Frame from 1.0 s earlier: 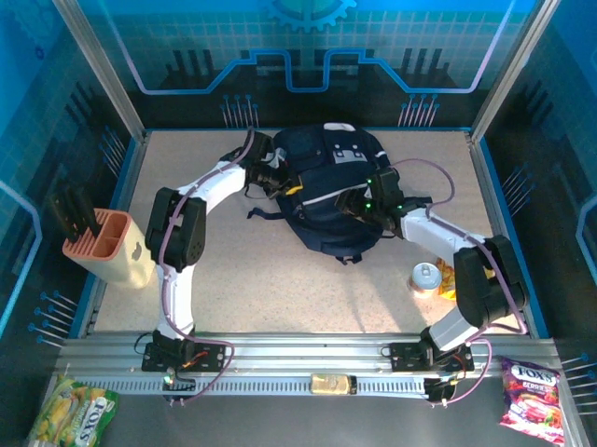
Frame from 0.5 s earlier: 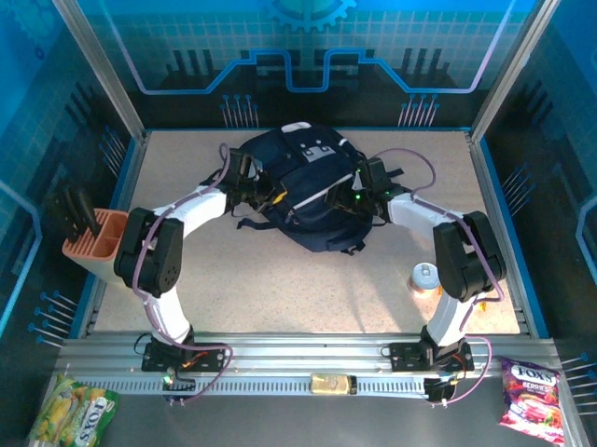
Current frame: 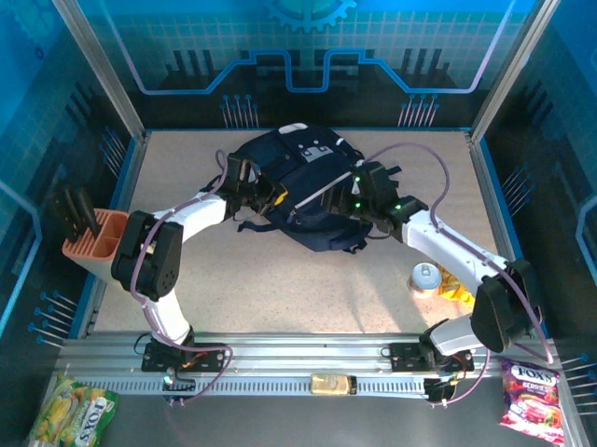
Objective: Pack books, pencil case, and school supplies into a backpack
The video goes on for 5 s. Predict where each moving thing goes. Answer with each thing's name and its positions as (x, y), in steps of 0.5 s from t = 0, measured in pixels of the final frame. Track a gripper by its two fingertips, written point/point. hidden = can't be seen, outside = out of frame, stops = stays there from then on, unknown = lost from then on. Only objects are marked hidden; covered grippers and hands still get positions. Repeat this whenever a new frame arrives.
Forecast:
navy blue backpack: (305, 187) (310, 187) (310, 187) (311, 187) (311, 187) (313, 188) (311, 189) (290, 191) stops
left gripper: (286, 194)/(284, 190) (294, 196)/(291, 192) (295, 197)/(292, 193) (295, 197)/(292, 194) (295, 197)/(292, 194) (298, 197)/(295, 194) (294, 196)/(291, 192) (254, 202)/(251, 197) (255, 204)/(252, 200) (255, 206)/(253, 203) (258, 209)/(255, 205)
right gripper: (324, 207)/(332, 191) (298, 226)/(306, 209) (289, 222)/(297, 205) (282, 216)/(287, 207) (282, 213)/(285, 210) (313, 224)/(315, 220) (330, 221)/(332, 216) (281, 221)/(282, 216) (275, 219)/(277, 215) (270, 218)/(272, 214) (278, 221)/(280, 216)

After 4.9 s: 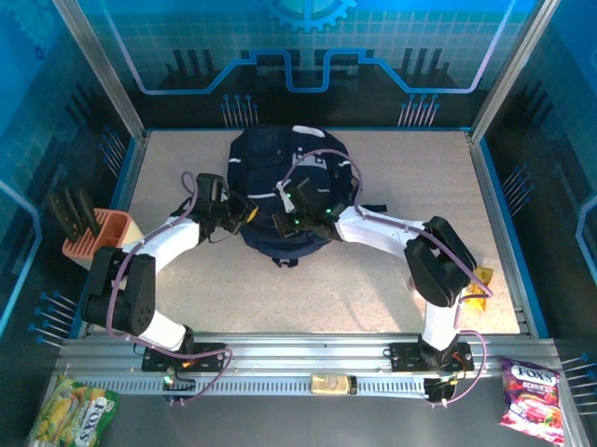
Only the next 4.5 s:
navy blue backpack: (289, 189) (290, 189) (291, 189) (292, 188) (299, 189) (310, 192) (319, 194) stops
left gripper: (257, 209)/(255, 205) (258, 209)/(256, 205) (257, 207)/(255, 203) (259, 209)/(257, 204) (260, 206)/(247, 198) (260, 199)/(228, 187) (251, 202)/(203, 190) (234, 212)/(184, 208) stops
right gripper: (274, 221)/(276, 216) (294, 221)/(296, 216) (318, 218)/(320, 213) (327, 203)/(330, 199) (343, 197)/(358, 193) (363, 197)/(397, 192) (387, 203)/(438, 203) (390, 214)/(442, 215) (386, 217)/(437, 214) (383, 215)/(433, 211)

